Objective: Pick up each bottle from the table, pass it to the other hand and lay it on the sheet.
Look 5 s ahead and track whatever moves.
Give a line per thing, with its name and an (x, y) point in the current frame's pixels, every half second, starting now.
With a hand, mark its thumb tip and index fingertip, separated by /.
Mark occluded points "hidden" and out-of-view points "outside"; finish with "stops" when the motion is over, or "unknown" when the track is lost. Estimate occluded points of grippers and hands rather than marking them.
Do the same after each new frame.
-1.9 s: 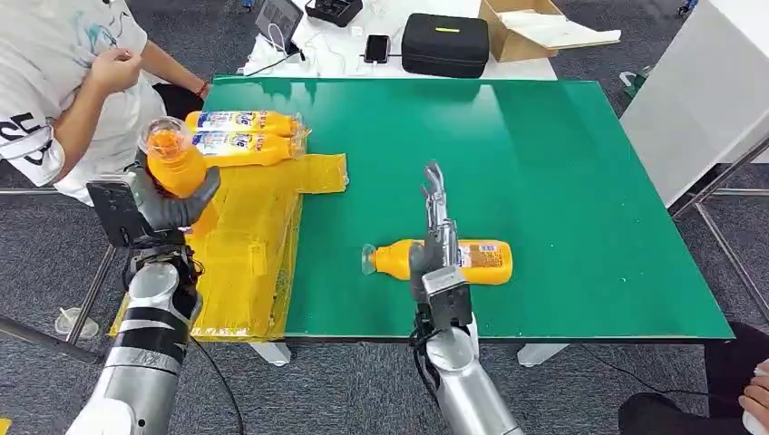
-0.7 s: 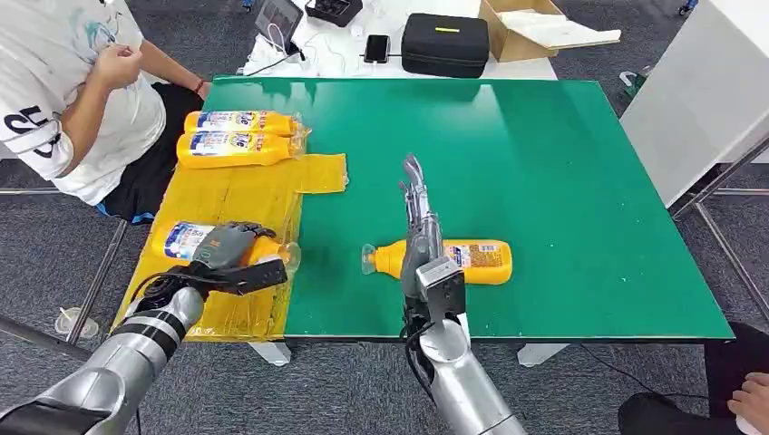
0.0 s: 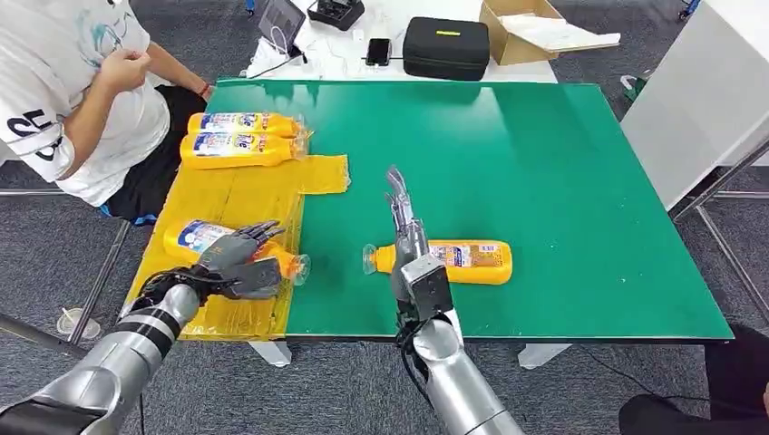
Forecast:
orange detergent bottle: (232, 251) (231, 255) (232, 257) (232, 223) (232, 188) (232, 181) stops
orange detergent bottle: (440, 261) (440, 261) (440, 261) (440, 261) (440, 261) (440, 261) (438, 260) (429, 251) (444, 208) (375, 233) (333, 243)
left robot hand: (272, 269) (251, 227) (179, 191) (194, 203) (210, 214) (217, 220) (222, 223) (231, 226) (294, 242) (338, 261) (348, 260)
right robot hand: (398, 250)/(393, 169) (380, 238)/(383, 177) (371, 251)/(393, 215) (393, 259)/(410, 219) (415, 266)/(427, 224) (434, 273)/(443, 225) (442, 276)/(447, 234) (437, 269)/(441, 233) (443, 244)/(476, 199) (382, 277)/(411, 228) (342, 293)/(366, 237)
human hand on the left: (139, 52)/(150, 59) (144, 114)/(157, 131) (189, 220)/(183, 240) (153, 124)/(156, 139) (118, 29)/(129, 38) (101, 3)/(112, 5) (94, 3)/(105, 5) (177, 156)/(180, 171) (172, 174)/(176, 189) stops

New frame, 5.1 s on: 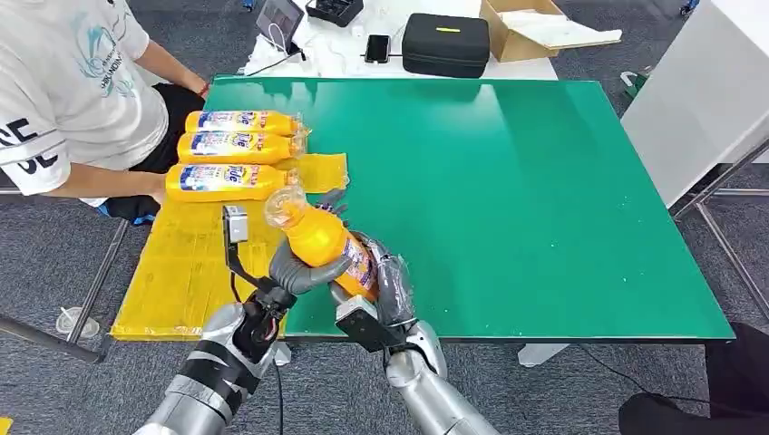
orange detergent bottle: (327, 244) (320, 247) (312, 249) (290, 236) (215, 199) (196, 196) (217, 236) (228, 254) (232, 256) stops
left robot hand: (348, 258) (343, 257) (336, 256) (318, 241) (247, 198) (224, 201) (246, 248) (260, 267) (268, 268) (247, 240) (125, 216)
right robot hand: (336, 294)/(359, 237) (330, 295)/(353, 242) (322, 298)/(348, 244) (320, 295)/(349, 226) (370, 257)/(391, 187) (395, 254)/(403, 172) (389, 254)/(389, 172) (380, 256)/(375, 175) (371, 259)/(365, 181) (363, 261)/(358, 187) (367, 286)/(376, 212)
human hand on the left: (171, 178)/(175, 192) (171, 178)/(175, 192) (171, 178)/(175, 192) (171, 178)/(175, 192) (171, 178)/(175, 192) (170, 178)/(175, 193) (170, 181)/(175, 194) (169, 181)/(174, 195) (178, 143)/(183, 156) (241, 66)/(249, 58) (264, 50)/(272, 39)

